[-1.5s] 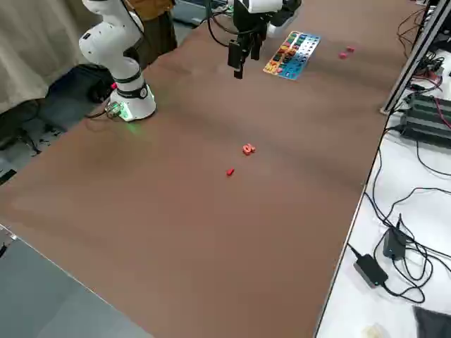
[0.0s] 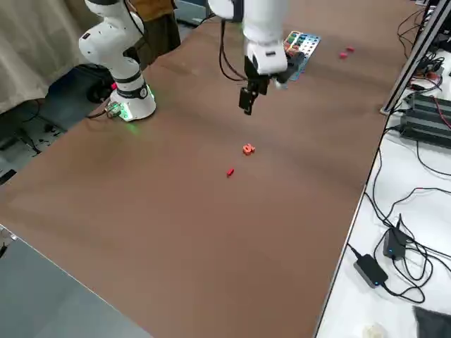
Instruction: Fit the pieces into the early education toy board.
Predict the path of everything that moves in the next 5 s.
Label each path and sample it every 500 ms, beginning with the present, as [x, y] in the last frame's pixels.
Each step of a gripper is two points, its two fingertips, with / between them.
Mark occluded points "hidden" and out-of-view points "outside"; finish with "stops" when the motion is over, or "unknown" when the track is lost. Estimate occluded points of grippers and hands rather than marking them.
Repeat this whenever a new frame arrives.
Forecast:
left gripper: [245, 113]/[250, 115] [245, 125]/[250, 126] [244, 136]/[249, 138] [243, 147]/[249, 149] [243, 151]/[248, 154] stops
right gripper: outside outside outside [311, 23]/[314, 24] [310, 28]/[312, 29] [309, 30]/[311, 30] [308, 31]/[310, 32] [307, 33]/[309, 33] [306, 34]/[308, 35] [304, 37]/[306, 37] [302, 39]/[305, 40]

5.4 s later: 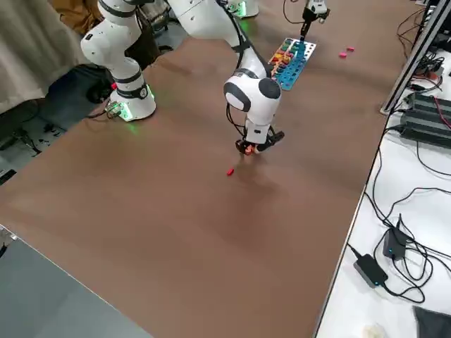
blue number puzzle board: [288, 63] [285, 67] [282, 72] [280, 75] [279, 78] [277, 81] [276, 84] [274, 87] [274, 89] stops
red number piece: [249, 149] [249, 149] [249, 149] [251, 146] [254, 143] [257, 133] [263, 113] [266, 99] [264, 94] [263, 89] [262, 88]
left gripper: [240, 151]/[249, 155] [241, 152]/[249, 155] [242, 152]/[249, 155] [244, 149]/[250, 152] [247, 145]/[252, 148] [251, 135]/[256, 138] [257, 115]/[263, 118] [261, 101]/[266, 103] [259, 96]/[264, 98] [258, 91]/[263, 93] [257, 89]/[262, 91]
right gripper: [301, 41]/[303, 42] [298, 45]/[300, 46] [296, 49]/[298, 50] [294, 52]/[296, 53] [293, 54]/[295, 55] [292, 57]/[294, 58] [291, 60]/[293, 61] [291, 61]/[293, 62] [294, 60]/[296, 61] [297, 59]/[299, 59] [305, 52]/[307, 53]

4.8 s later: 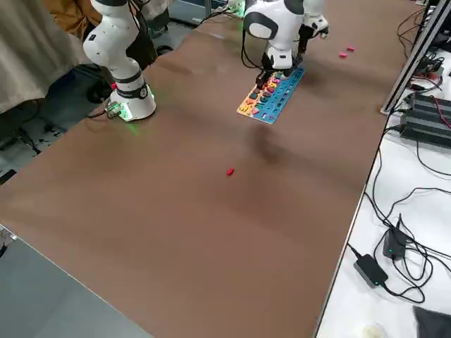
red number piece: [262, 86] [262, 90] [261, 95] [260, 99] [259, 102] [259, 105] stops
left gripper: [257, 87]/[262, 89] [256, 92]/[261, 94] [255, 96]/[260, 99] [254, 100]/[260, 103] [254, 103]/[259, 106] [254, 106]/[259, 108] stops
right gripper: [298, 58]/[300, 58] [315, 45]/[318, 45] [333, 31]/[335, 32] [343, 28]/[346, 29] [350, 31]/[352, 32] [347, 37]/[350, 38] [349, 42]/[352, 43] [350, 45]/[352, 46] [350, 48]/[352, 49] stops

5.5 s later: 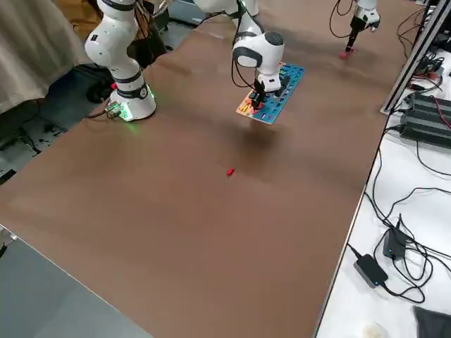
pink peg: [350, 49] [350, 49] [350, 49] [351, 48] [352, 46] [345, 39] [329, 39] [310, 45] [299, 51] [291, 56] [288, 59]
left gripper: [252, 106]/[257, 110] [252, 106]/[258, 109] [253, 102]/[259, 105] [247, 106]/[253, 109] [237, 114]/[244, 117] [222, 133]/[229, 136] [217, 150]/[224, 153] [219, 163]/[226, 167] [219, 169]/[226, 172] [218, 172]/[225, 175] [218, 174]/[225, 177]
right gripper: [346, 51]/[350, 52] [347, 50]/[350, 52] [347, 50]/[350, 51] [347, 49]/[350, 49] [349, 46]/[351, 47] [341, 39]/[344, 40] [326, 39]/[328, 40] [306, 45]/[308, 47] [295, 51]/[298, 52] [287, 56]/[290, 58] [284, 59]/[287, 61]

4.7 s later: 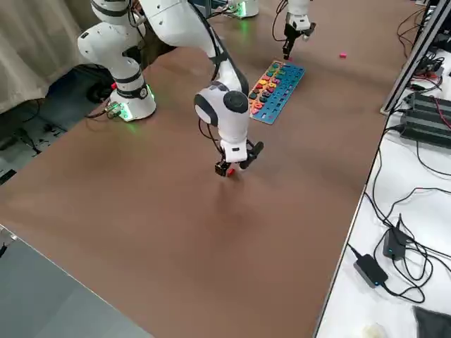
red peg: [230, 172] [230, 172] [230, 172] [230, 172] [230, 172] [230, 172] [230, 172] [231, 172] [232, 170] [239, 160] [245, 149]
left gripper: [218, 173]/[225, 177] [219, 174]/[226, 177] [220, 174]/[227, 178] [221, 175]/[228, 178] [221, 175]/[228, 178] [221, 175]/[228, 178] [223, 175]/[229, 178] [224, 175]/[229, 178] [227, 173]/[231, 175] [234, 162]/[238, 164] [242, 151]/[245, 153]

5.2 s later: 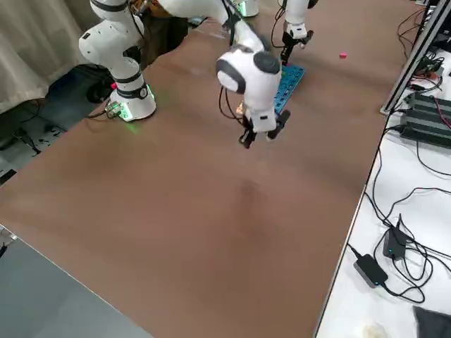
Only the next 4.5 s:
red peg: [248, 144] [260, 120] [263, 115] stops
left gripper: [245, 146]/[248, 149] [257, 121]/[260, 123] [260, 117]/[264, 118] stops
right gripper: [282, 65]/[286, 66] [288, 57]/[292, 59] [307, 50]/[311, 51] [329, 43]/[333, 44] [347, 38]/[350, 39] [347, 44]/[350, 45] [347, 49]/[350, 51] [345, 52]/[348, 53] [342, 55]/[346, 56] [340, 57]/[344, 58]

